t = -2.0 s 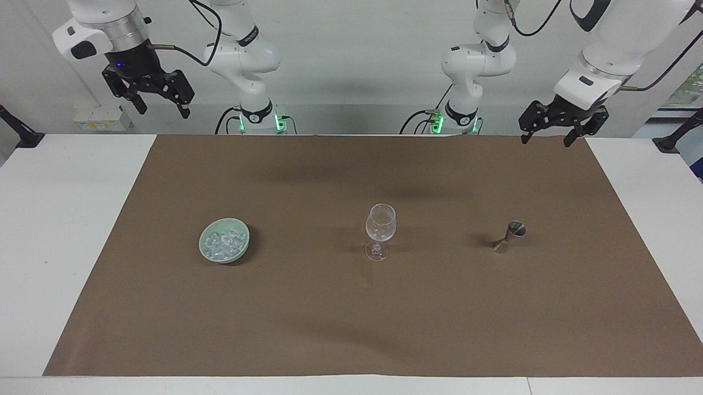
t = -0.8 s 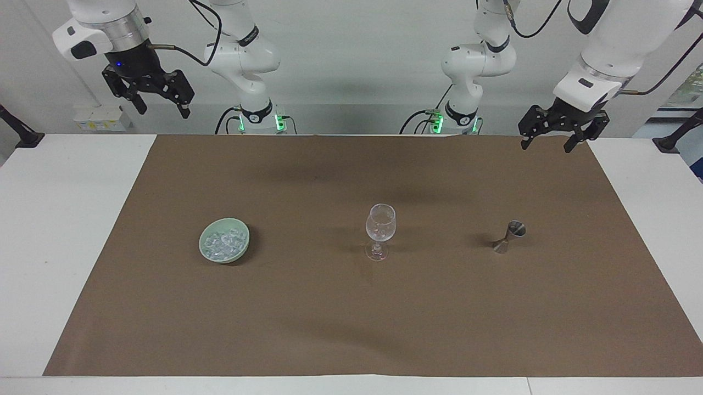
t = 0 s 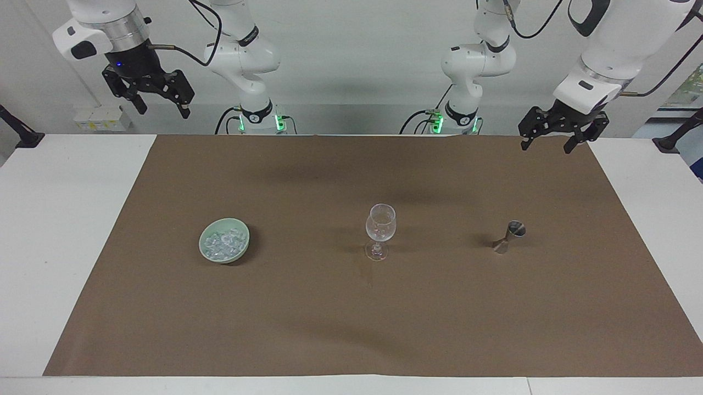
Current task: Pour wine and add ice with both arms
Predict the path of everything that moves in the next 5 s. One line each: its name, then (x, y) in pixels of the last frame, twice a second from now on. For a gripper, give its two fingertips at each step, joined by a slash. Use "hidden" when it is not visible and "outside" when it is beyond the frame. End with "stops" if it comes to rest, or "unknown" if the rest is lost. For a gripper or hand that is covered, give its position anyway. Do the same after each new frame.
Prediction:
robot's left gripper: (526, 147)/(565, 150) (526, 149)/(564, 149) (522, 149)/(559, 149) (518, 157)/(551, 153) (510, 170)/(539, 161) (515, 186)/(535, 169) (526, 201)/(536, 180) (536, 216)/(538, 190) (538, 232)/(534, 203) (536, 242)/(530, 213) (535, 250)/(527, 221)

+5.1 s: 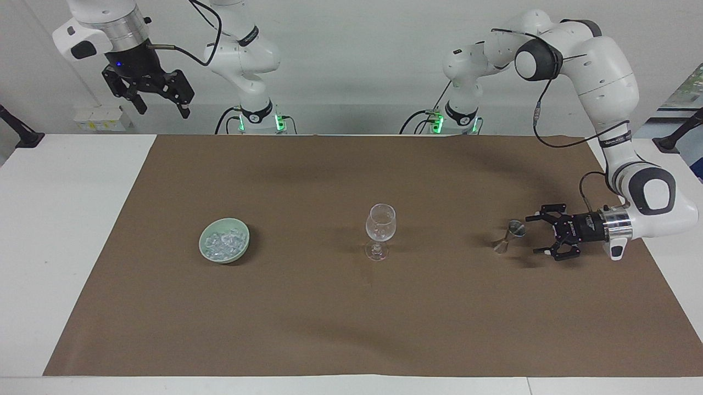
robot's left gripper: (534, 251)/(526, 222) (530, 254)/(522, 224) (519, 253)/(512, 226) (518, 252)/(510, 226) (515, 251)/(507, 226) (513, 251)/(505, 227) (509, 248)/(504, 231) (509, 248)/(504, 233) stops

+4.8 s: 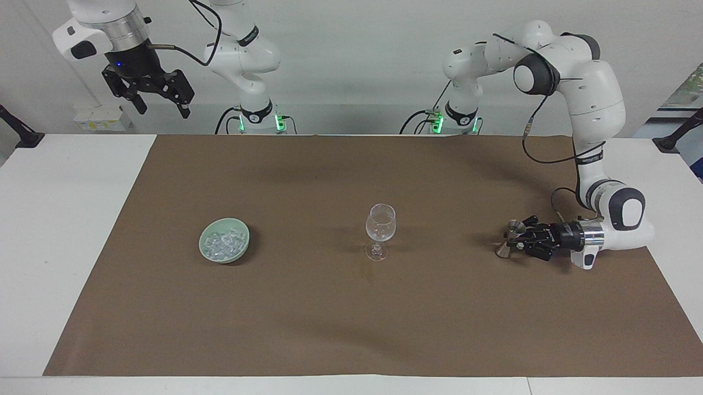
metal jigger: (510, 238) (510, 238) (512, 236) (517, 230) (520, 223) (514, 216) (502, 210) (484, 205) (466, 208) (441, 208) (429, 206)
robot's left gripper: (508, 244)/(505, 237) (508, 243)/(505, 236) (510, 242)/(507, 235) (514, 236)/(512, 229) (518, 229)/(516, 221) (512, 223)/(510, 215) (499, 216)/(497, 208) (480, 213)/(478, 204) (463, 216)/(462, 207) (440, 216)/(438, 207) (422, 214)/(420, 205)

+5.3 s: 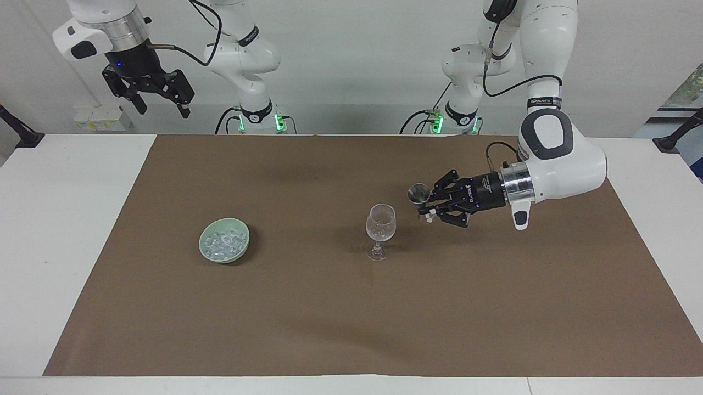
metal jigger: (422, 204) (412, 205) (407, 203) (404, 202) (402, 204) (403, 208) stops
robot's left gripper: (420, 212)/(419, 204) (408, 215)/(407, 207) (405, 211)/(405, 204) (402, 211)/(401, 204) (404, 213)/(403, 206) (404, 217)/(404, 210) stops

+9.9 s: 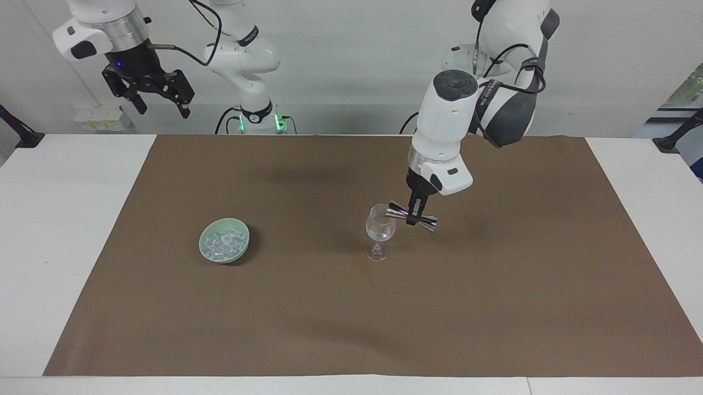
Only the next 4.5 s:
metal jigger: (411, 216) (411, 217) (410, 217) (409, 217) (405, 213) (403, 205) (427, 205) (457, 206) (483, 212) (499, 216)
robot's left gripper: (411, 224)/(413, 217) (411, 224)/(413, 218) (410, 224)/(412, 217) (409, 223)/(411, 217) (406, 221)/(407, 214) (404, 213)/(406, 206) (425, 213)/(426, 206) (460, 213)/(461, 206) (481, 220)/(481, 213) (495, 222)/(495, 216)
robot's right gripper: (145, 111)/(186, 115) (145, 111)/(186, 115) (145, 111)/(186, 115) (145, 111)/(186, 115) (145, 111)/(186, 115) (145, 111)/(186, 115) (146, 109)/(186, 113) (143, 100)/(183, 104) (144, 103)/(184, 108) (149, 126)/(189, 128)

